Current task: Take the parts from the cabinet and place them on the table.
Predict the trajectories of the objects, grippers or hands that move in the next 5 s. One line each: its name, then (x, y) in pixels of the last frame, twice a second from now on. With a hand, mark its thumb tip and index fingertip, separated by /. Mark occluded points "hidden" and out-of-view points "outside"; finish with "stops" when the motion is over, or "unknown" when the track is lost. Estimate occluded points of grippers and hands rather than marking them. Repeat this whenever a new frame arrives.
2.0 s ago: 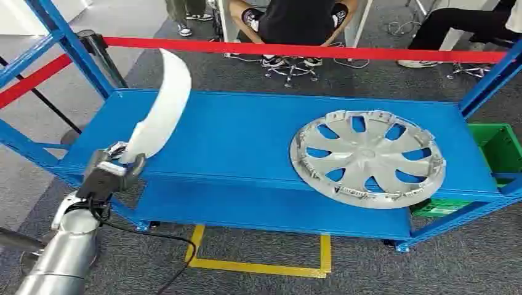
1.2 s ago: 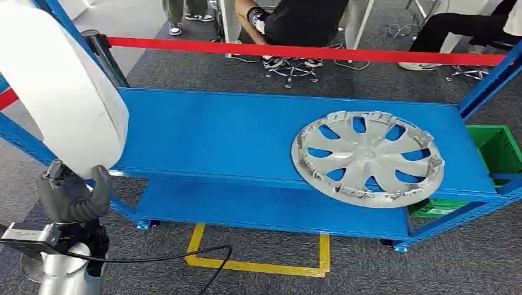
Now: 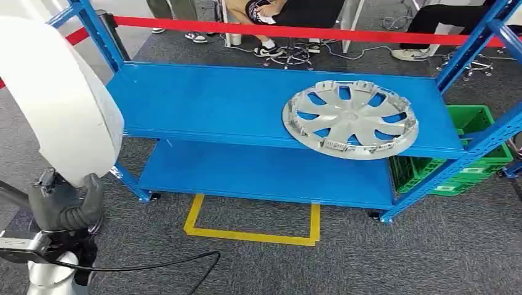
white curved plastic panel: (62, 97) (69, 96) (75, 95) (75, 97) (76, 96) (78, 98) (77, 98) (70, 99) (64, 101) (56, 106) (58, 102)
left robot hand: (92, 176)/(65, 174) (97, 177)/(70, 174) (104, 176)/(77, 173) (104, 178)/(77, 175) (106, 176)/(79, 173) (108, 178)/(80, 173) (106, 178)/(79, 174) (101, 178)/(74, 176) (95, 178)/(69, 177) (85, 180)/(60, 181) (88, 177)/(62, 178)

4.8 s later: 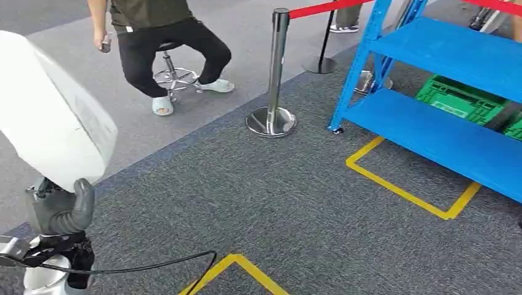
white curved plastic panel: (52, 107) (67, 95) (66, 95) (67, 97) (71, 98) (73, 98) (73, 99) (73, 99) (72, 100) (70, 104) (70, 105)
left robot hand: (82, 181)/(55, 182) (99, 172)/(72, 172) (98, 171)/(72, 170) (100, 172)/(73, 170) (104, 173)/(77, 170) (106, 173)/(79, 170) (106, 173)/(79, 170) (107, 173)/(79, 170) (105, 174)/(79, 170) (102, 177)/(76, 173) (102, 178)/(76, 175)

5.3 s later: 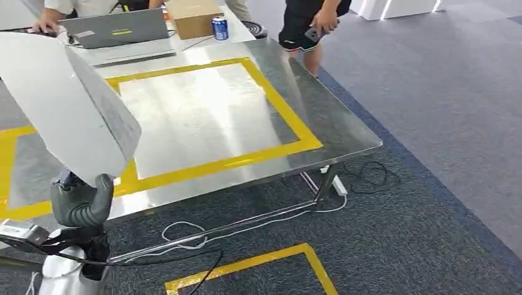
white curved plastic panel: (71, 104) (70, 109) (71, 109) (71, 109) (71, 109) (72, 110) (75, 108) (77, 108) (84, 107) (90, 106) (96, 106)
left robot hand: (104, 177)/(77, 174) (102, 181)/(75, 178) (103, 180)/(76, 178) (103, 180)/(76, 177) (103, 180)/(76, 177) (104, 181)/(77, 178) (106, 180)/(79, 176) (106, 181)/(80, 176) (112, 178)/(85, 174) (116, 177)/(90, 173) (120, 177)/(93, 173)

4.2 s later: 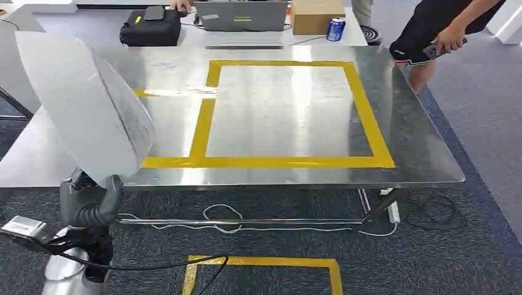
white curved plastic panel: (86, 106) (92, 106) (98, 106) (104, 106) (98, 104) (92, 104) (87, 102) (83, 101) (82, 100) (93, 102) (120, 111)
left robot hand: (114, 178)/(87, 174) (118, 177)/(91, 173) (121, 177)/(95, 173) (125, 177)/(99, 173) (121, 176)/(95, 171) (115, 177)/(90, 172) (113, 174)/(86, 171) (109, 175)/(83, 171) (109, 175)/(82, 171) (113, 173)/(86, 168) (118, 170)/(96, 162)

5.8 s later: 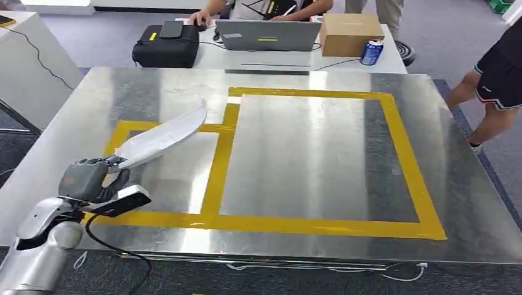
white curved plastic panel: (162, 139) (161, 150) (160, 161) (158, 161) (153, 161) (157, 166) (158, 166) (155, 163) stops
left robot hand: (126, 170)/(120, 159) (123, 177)/(123, 168) (121, 183)/(125, 175) (123, 188)/(128, 173) (135, 188)/(132, 152) (128, 177)/(101, 128) outside outside outside outside outside

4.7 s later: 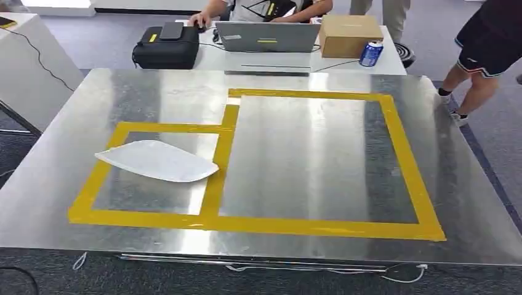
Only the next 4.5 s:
white curved plastic panel: (157, 161) (157, 161) (155, 160) (151, 156) (152, 140) (172, 121) (177, 104) (194, 89) (199, 76) (205, 67)

